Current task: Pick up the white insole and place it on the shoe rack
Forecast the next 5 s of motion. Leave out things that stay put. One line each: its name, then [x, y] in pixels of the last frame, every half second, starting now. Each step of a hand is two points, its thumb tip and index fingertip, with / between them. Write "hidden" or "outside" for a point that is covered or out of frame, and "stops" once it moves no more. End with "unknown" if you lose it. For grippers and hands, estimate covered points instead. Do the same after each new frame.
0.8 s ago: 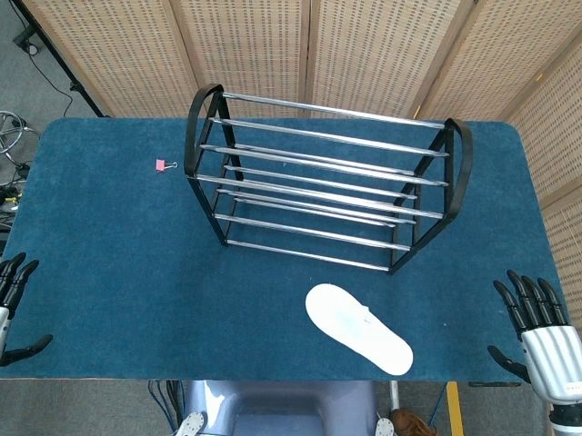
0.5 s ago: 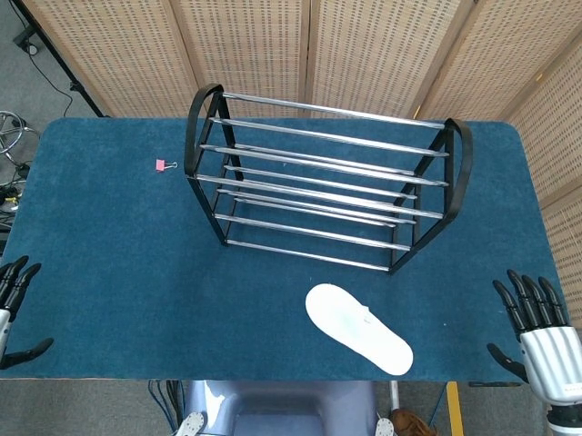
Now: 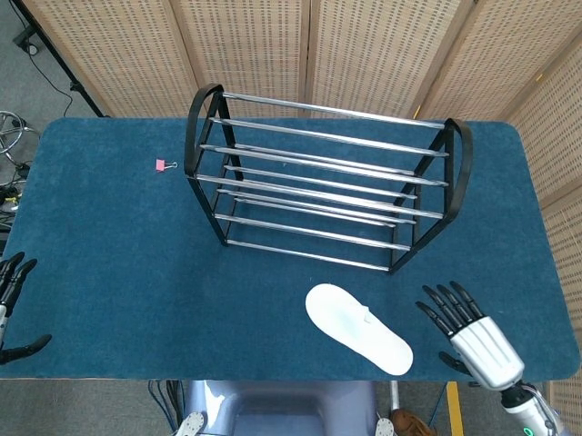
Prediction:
white insole: [358, 330] [358, 330] [358, 330] [359, 332] [361, 343] [352, 345] [350, 320] [349, 295] [356, 278] [357, 271] [356, 261]
left robot hand: [51, 336]/[36, 260] [50, 334]/[34, 258] [49, 333]/[31, 256] [47, 331]/[28, 255] [45, 329]/[25, 253] [46, 329]/[25, 253] [47, 330]/[27, 254] [49, 331]/[29, 254] [47, 332]/[31, 257] [62, 332]/[52, 259] [68, 332]/[60, 260]
right robot hand: [439, 353]/[416, 302] [393, 350]/[357, 316] [375, 340]/[344, 310] [358, 331]/[333, 305] [346, 325]/[327, 307] [338, 325]/[318, 306] [338, 298]/[319, 276] [343, 272]/[326, 245] [351, 254]/[341, 227] [355, 246]/[348, 219] [356, 236]/[351, 210]

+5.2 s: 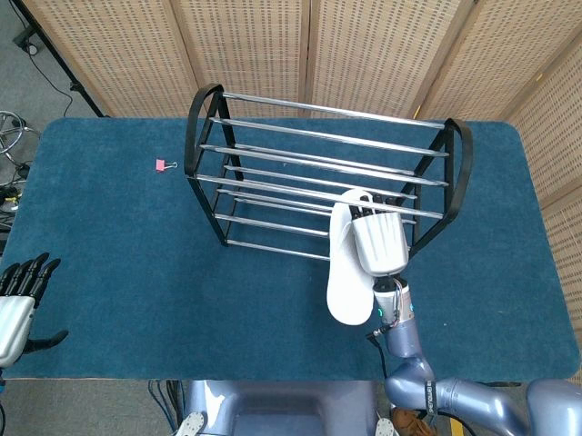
white insole: [354, 256] [353, 248] [348, 235] [343, 224] [344, 213] [344, 206] [344, 203] stops
left robot hand: [68, 332]/[60, 260] [68, 332]/[61, 260] [66, 331]/[58, 259] [64, 329]/[54, 257] [63, 328]/[52, 255] [61, 327]/[49, 254] [60, 326]/[48, 254] [62, 328]/[50, 255] [63, 329]/[51, 256] stops
right robot hand: [356, 232]/[351, 205] [357, 222]/[355, 194] [355, 209]/[353, 182] [350, 197]/[348, 171] [352, 187]/[351, 160] [352, 180]/[352, 154] [352, 179]/[353, 151] [352, 182]/[353, 147] [349, 191]/[349, 154] [344, 207]/[341, 171] [334, 221]/[326, 187]

